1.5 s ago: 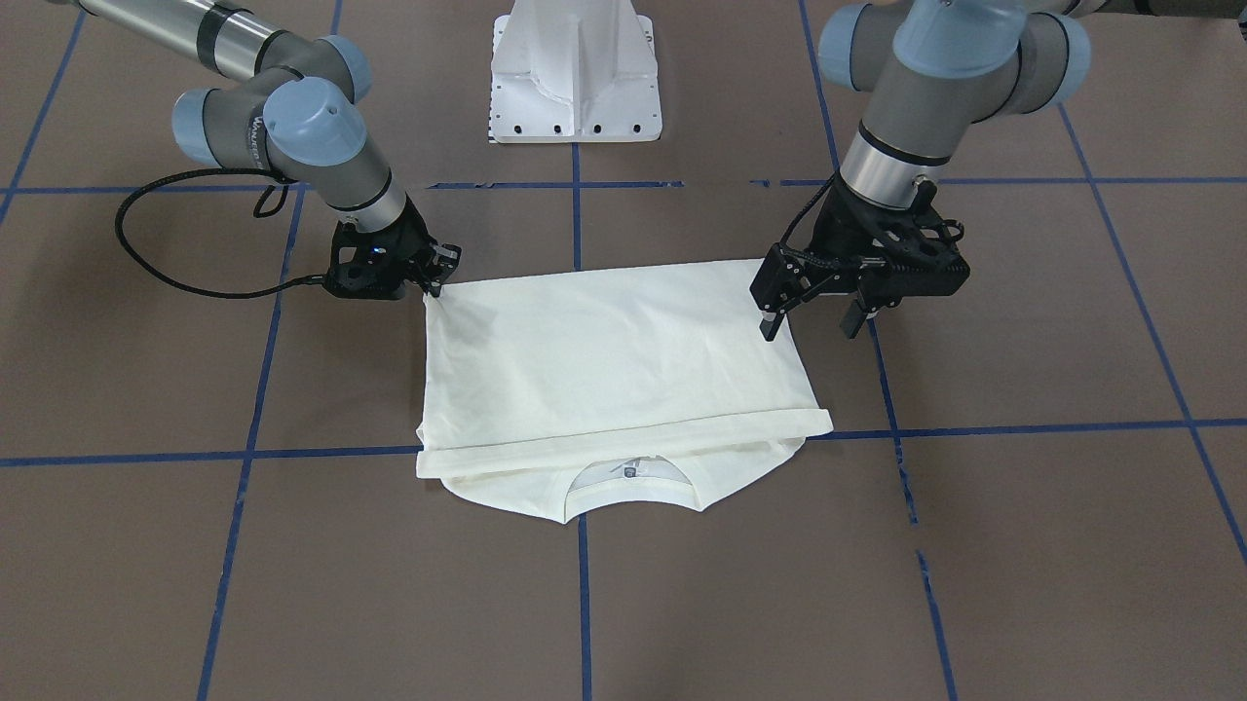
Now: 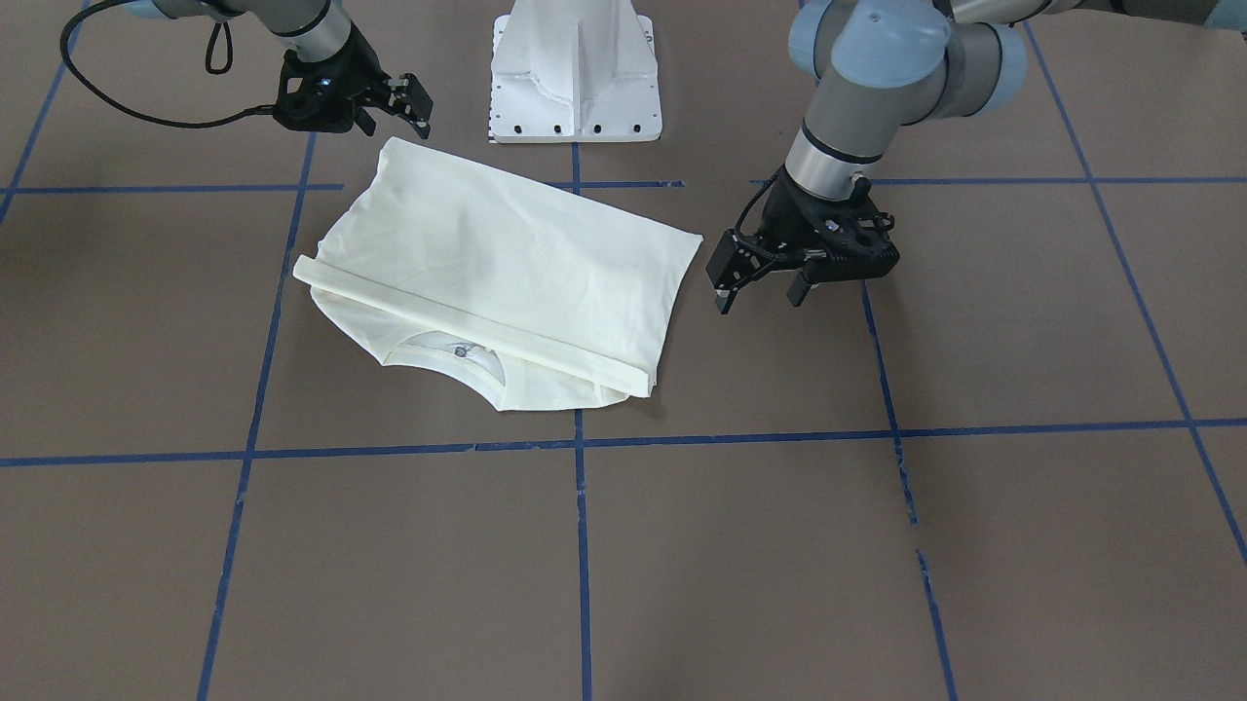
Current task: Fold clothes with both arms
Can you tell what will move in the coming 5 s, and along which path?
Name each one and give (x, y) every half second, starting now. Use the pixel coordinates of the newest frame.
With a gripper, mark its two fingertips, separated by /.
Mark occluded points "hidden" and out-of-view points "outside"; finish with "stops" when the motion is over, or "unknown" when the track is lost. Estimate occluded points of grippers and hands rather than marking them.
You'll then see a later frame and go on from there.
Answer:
white T-shirt: (503, 280) (503, 280) (503, 280) (503, 280) (503, 280) (503, 280) (503, 280) (518, 300) (542, 329) (566, 359) (577, 376)
robot's left gripper: (794, 307)/(727, 312) (712, 240)/(661, 258) (697, 221)/(656, 241) (705, 224)/(667, 244) (704, 227)/(670, 245) (701, 229)/(671, 245) (683, 238)/(683, 238) (699, 253)/(699, 254) (729, 325)/(729, 325) (736, 452)/(735, 452) (715, 524)/(714, 524)
robot's right gripper: (422, 132)/(377, 129) (436, 164)/(379, 163) (435, 176)/(378, 175) (436, 181)/(379, 179) (436, 184)/(379, 182) (435, 184)/(378, 182) (435, 185)/(377, 183) (433, 186)/(376, 184) (429, 189)/(372, 186) (421, 199)/(364, 195) (419, 203)/(362, 198)

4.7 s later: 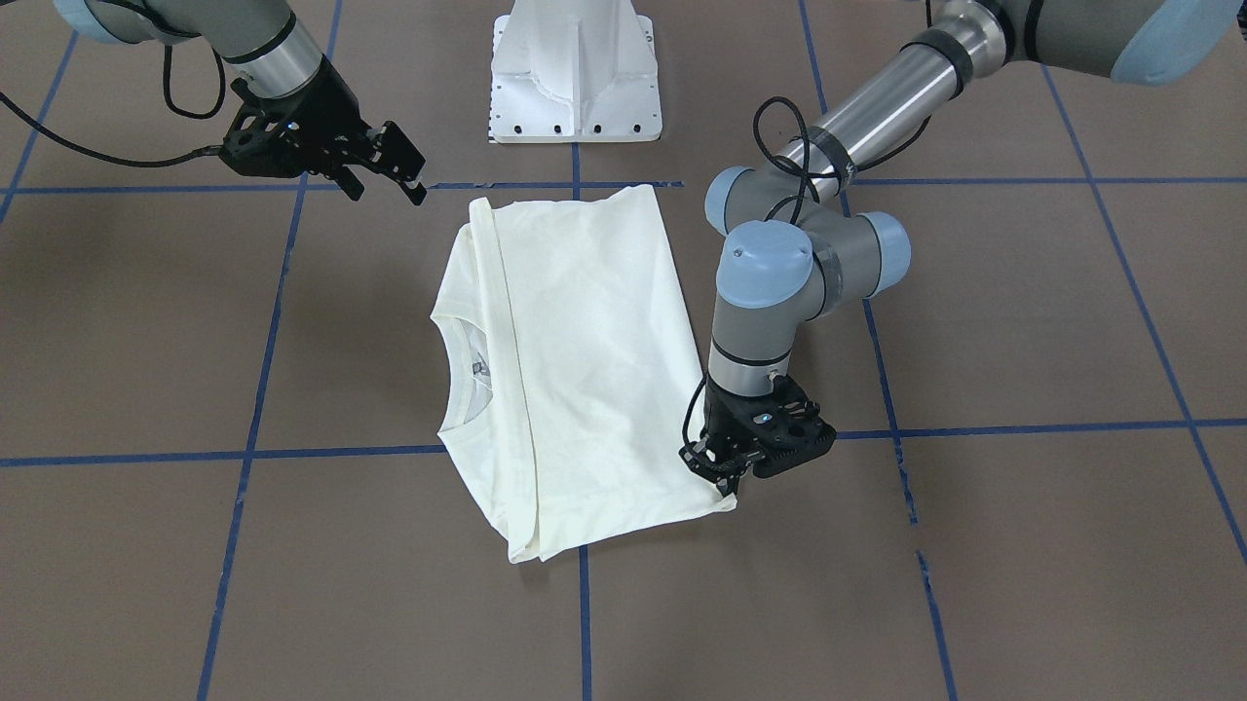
robot's left gripper: (727, 488)/(726, 488) (716, 531)/(716, 532) (758, 539)/(728, 549) (790, 469)/(724, 484) (794, 364)/(725, 374) (788, 314)/(720, 318) (785, 310)/(717, 315) (784, 310)/(716, 315) (780, 308)/(712, 313) (770, 304)/(703, 308) (759, 299)/(694, 303)
robot's right gripper: (420, 201)/(363, 197) (419, 205)/(361, 200) (417, 214)/(359, 208) (425, 237)/(365, 231) (495, 237)/(429, 232) (532, 232)/(468, 231) (533, 235)/(471, 236) (520, 234)/(460, 235) (507, 241)/(446, 241) (489, 251)/(427, 250) (458, 251)/(394, 250)

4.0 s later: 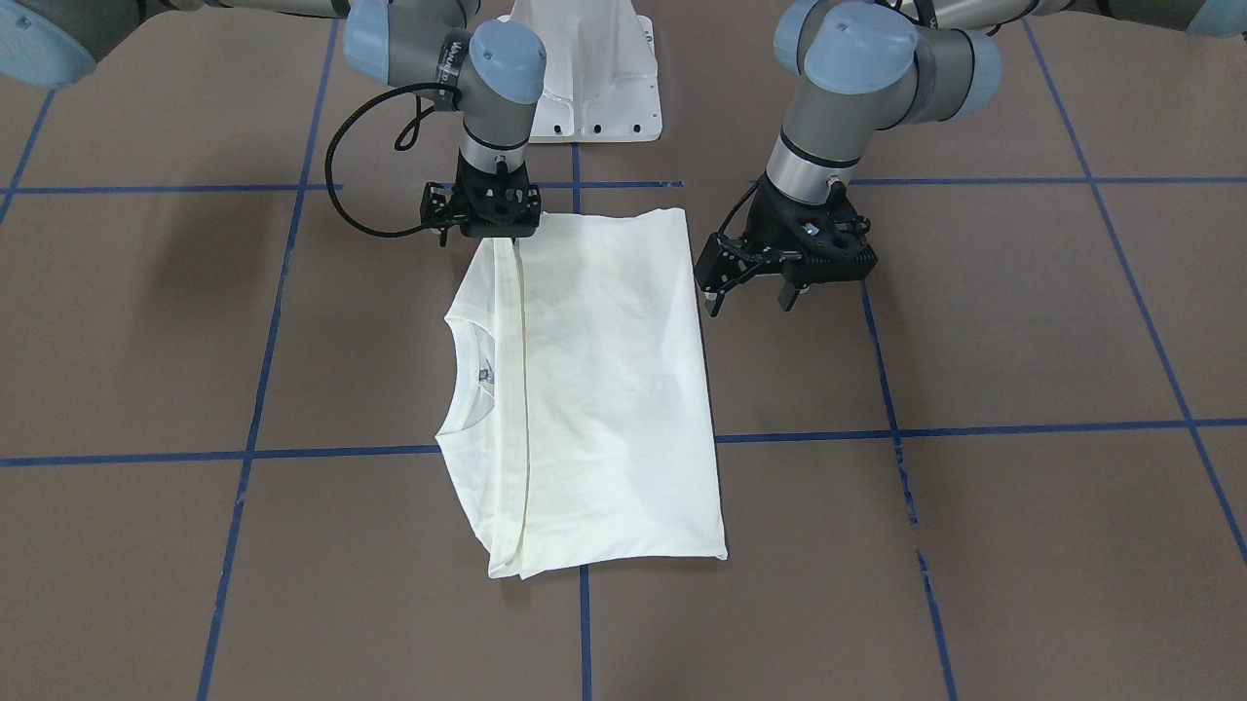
robot's left gripper: (780, 308)/(713, 313) (770, 304)/(703, 308) (759, 299)/(694, 303) (752, 295)/(688, 300) (713, 245)/(664, 258) (701, 214)/(656, 235) (694, 209)/(650, 231) (691, 212)/(651, 231) (685, 214)/(653, 229) (671, 214)/(667, 216) (670, 214)/(668, 215)
robot's right gripper: (507, 241)/(446, 241) (489, 250)/(427, 250) (458, 251)/(394, 250) (479, 245)/(412, 247) (506, 223)/(437, 231) (506, 221)/(436, 229) (502, 225)/(432, 232) (500, 227)/(429, 234) (495, 229)/(424, 236) stops

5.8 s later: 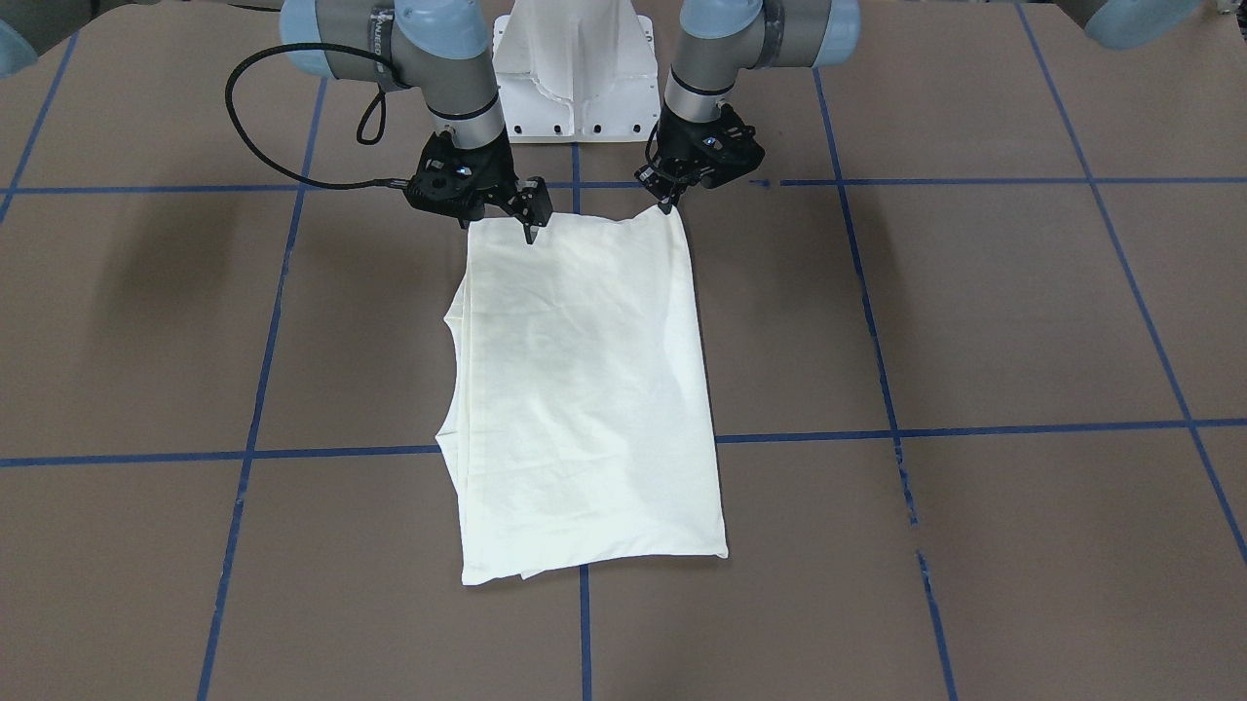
white T-shirt: (581, 393) (581, 393) (581, 393) (581, 393) (581, 393) (581, 393) (581, 393) (581, 379) (582, 342) (582, 311) (581, 308)
robot's left gripper: (667, 210)/(664, 211) (661, 209)/(660, 210) (658, 208)/(656, 209) (659, 209)/(657, 210) (659, 209)/(657, 210) (659, 209)/(657, 210) (659, 209)/(657, 210) (661, 209)/(659, 210) (656, 174)/(654, 175) (645, 120)/(643, 120) (647, 127)/(645, 127)
robot's right gripper: (528, 239)/(468, 226) (520, 245)/(463, 228) (509, 246)/(452, 229) (517, 255)/(462, 240) (518, 257)/(464, 243) (517, 256)/(470, 244) (502, 255)/(492, 252) (501, 253)/(498, 253) (498, 229)/(495, 229) (488, 172)/(485, 172) (495, 186)/(492, 185)

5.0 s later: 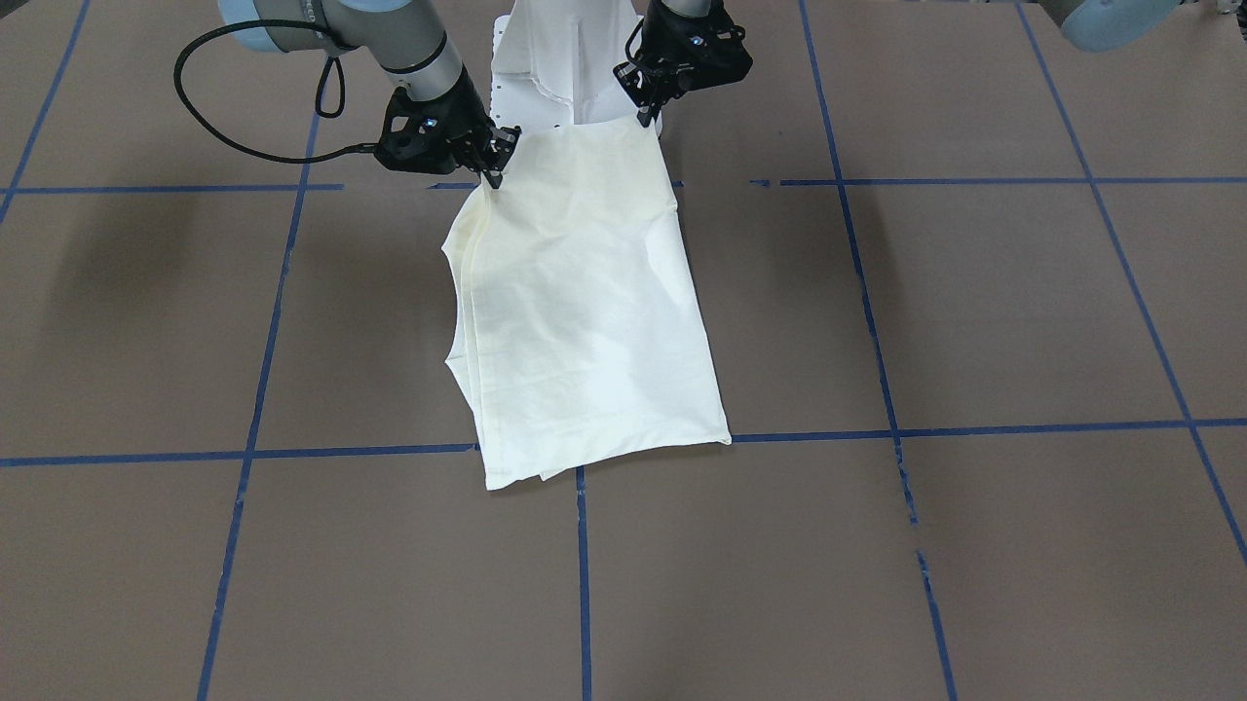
white T-shirt: (581, 306) (583, 330) (584, 355) (586, 379) (588, 389) (590, 399) stops
robot's left gripper: (646, 124)/(644, 124) (677, 175)/(674, 175) (688, 237)/(686, 238) (685, 309)/(683, 309) (701, 386)/(698, 387) (721, 417)/(704, 423) (770, 423)/(706, 444) (766, 401)/(699, 416) (775, 393)/(708, 407) (781, 387)/(715, 401) (774, 378)/(709, 388)
robot's right gripper: (496, 182)/(493, 182) (487, 243)/(484, 242) (504, 312)/(501, 311) (520, 352)/(517, 351) (503, 389)/(500, 387) (514, 424)/(485, 410) (522, 438)/(460, 406) (562, 376)/(499, 349) (569, 366)/(503, 347) (546, 427)/(476, 413) (516, 487)/(443, 475)

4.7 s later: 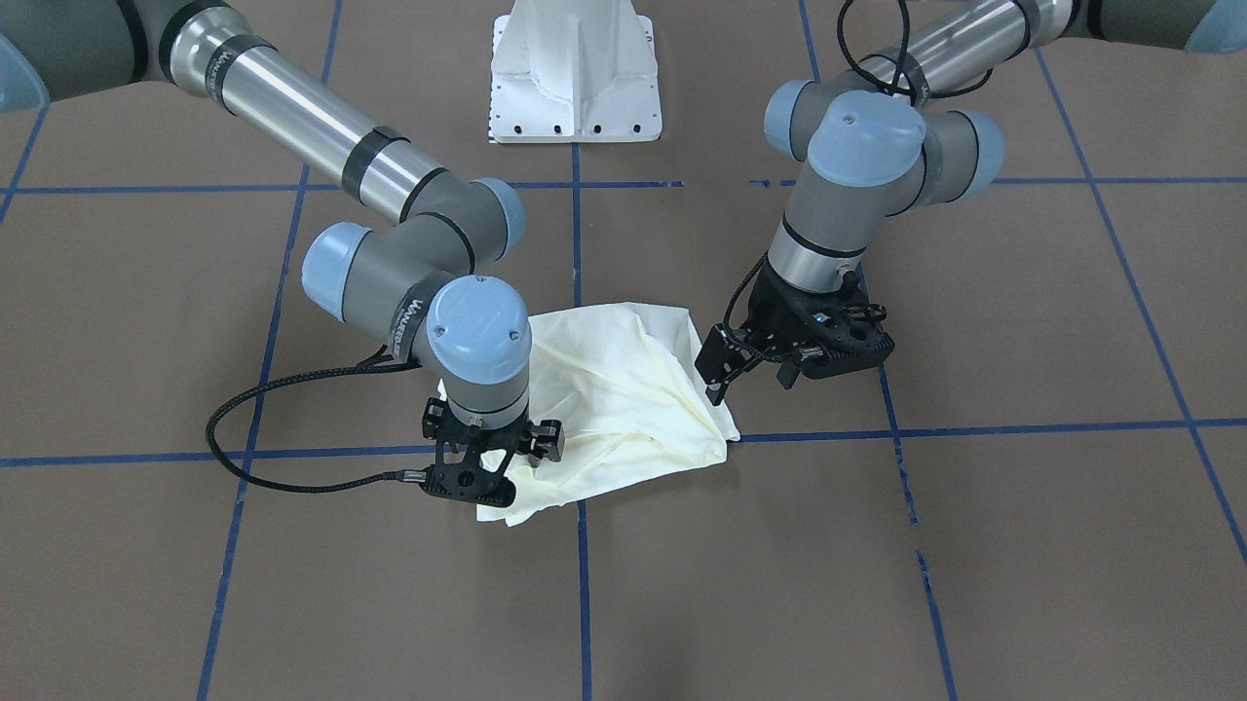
white T-shirt: (586, 401) (586, 401) (586, 401) (586, 401) (586, 401) (588, 389) (591, 369) (594, 348) stops
robot's left gripper: (780, 386)/(714, 400) (750, 362)/(687, 366) (704, 355)/(646, 351) (689, 367)/(633, 359) (666, 359)/(611, 348) (639, 323)/(585, 307) (630, 272)/(579, 256) (633, 233)/(584, 211) (660, 191)/(613, 166) (765, 231)/(715, 205) (1021, 336)/(948, 314)
robot's right gripper: (532, 454)/(462, 441) (500, 507)/(423, 495) (447, 543)/(360, 535) (406, 552)/(317, 544) (387, 556)/(297, 548) (380, 558)/(289, 549) (375, 561)/(284, 552) (375, 560)/(284, 552) (374, 557)/(283, 549) (314, 510)/(225, 505) (127, 467)/(24, 473)

